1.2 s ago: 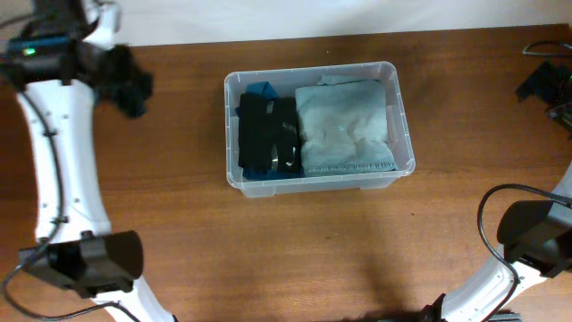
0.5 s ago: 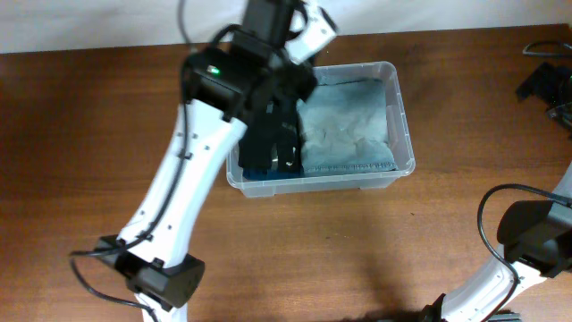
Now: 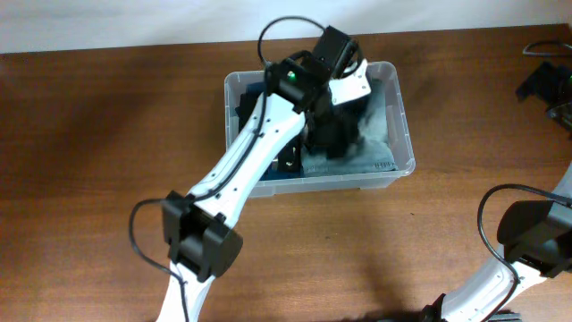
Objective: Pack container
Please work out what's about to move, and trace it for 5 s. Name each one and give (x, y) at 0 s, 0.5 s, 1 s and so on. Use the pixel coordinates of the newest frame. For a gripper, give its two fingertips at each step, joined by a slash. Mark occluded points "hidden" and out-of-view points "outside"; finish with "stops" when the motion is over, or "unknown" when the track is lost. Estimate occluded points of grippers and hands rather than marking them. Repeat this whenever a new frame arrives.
left gripper: (315, 124)/(355, 134) (318, 109)/(368, 127) (298, 88)/(352, 109) (241, 59)/(293, 74) (185, 32)/(246, 37) (154, 121)/(217, 134) (151, 155)/(211, 166) (149, 189)/(205, 198) (151, 198)/(206, 208) stops

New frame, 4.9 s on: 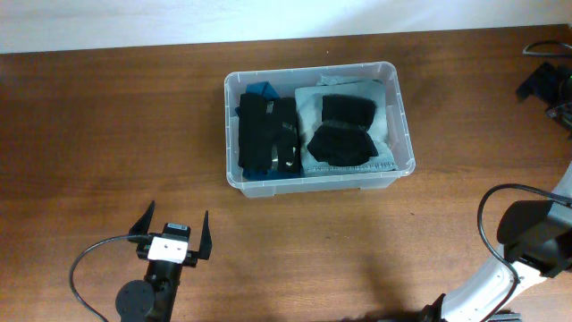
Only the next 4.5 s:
right gripper: (518, 95)/(549, 114) (512, 94)/(543, 113) (457, 57)/(480, 16) (411, 107)/(479, 98) (404, 160)/(464, 154) (398, 184)/(454, 179) (393, 190)/(446, 184) stops

